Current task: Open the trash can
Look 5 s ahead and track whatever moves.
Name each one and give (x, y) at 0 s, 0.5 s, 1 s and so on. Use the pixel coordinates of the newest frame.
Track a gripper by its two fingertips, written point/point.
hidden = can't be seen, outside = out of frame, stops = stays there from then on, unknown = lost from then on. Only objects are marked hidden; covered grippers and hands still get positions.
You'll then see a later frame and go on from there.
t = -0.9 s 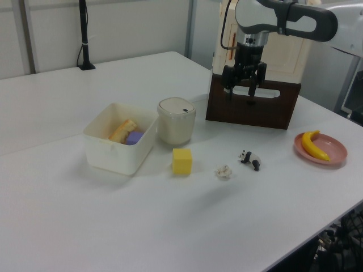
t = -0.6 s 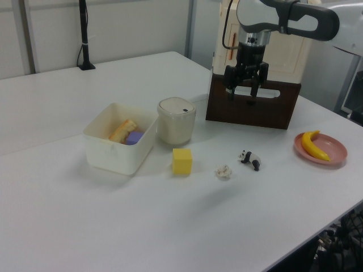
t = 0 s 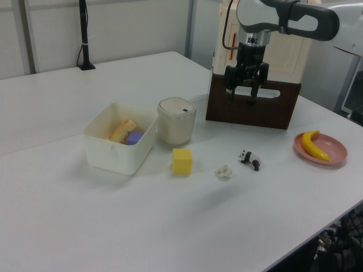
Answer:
gripper: (253, 96)/(231, 100) (253, 97)/(231, 100) (253, 97)/(231, 101) (253, 97)/(231, 101) (252, 98)/(230, 102) (244, 94)/(223, 97) (220, 99)/(214, 100) (191, 101)/(190, 101) (180, 111)/(180, 111) (181, 110)/(180, 110) (178, 112)/(178, 112)

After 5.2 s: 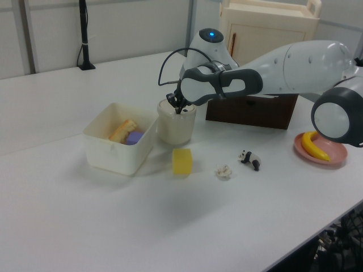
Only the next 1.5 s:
gripper: (178, 111)/(178, 112) (194, 110)/(185, 111) (222, 108)/(198, 113) (237, 106)/(217, 114)

